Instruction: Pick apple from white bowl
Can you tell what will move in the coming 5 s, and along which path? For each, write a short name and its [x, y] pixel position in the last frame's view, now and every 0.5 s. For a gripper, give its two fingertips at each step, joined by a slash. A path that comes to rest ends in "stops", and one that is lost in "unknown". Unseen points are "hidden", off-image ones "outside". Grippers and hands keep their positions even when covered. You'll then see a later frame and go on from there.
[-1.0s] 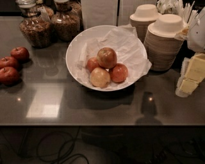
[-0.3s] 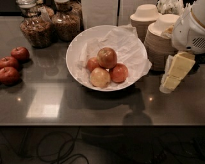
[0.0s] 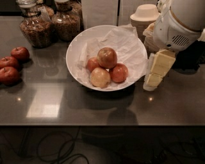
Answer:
robot gripper: [148, 88]/[144, 33] [141, 89]/[135, 32] [133, 83]/[128, 30] [122, 77]/[120, 28] [117, 74]/[116, 28] [114, 71]/[115, 28] [113, 71]/[114, 30] [111, 73]/[111, 34] [108, 75]/[106, 37] [106, 74]/[104, 41] [103, 70]/[102, 45]

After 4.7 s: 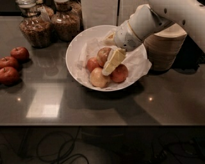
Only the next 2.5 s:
red-green apple: [107, 58] [107, 57] [107, 57] [108, 56] [108, 56] [112, 49]
robot gripper: [105, 73]/[103, 42] [102, 69]/[101, 47] [102, 67]/[101, 49] [102, 66]/[101, 48] [102, 66]/[102, 47] [107, 60]/[104, 41]

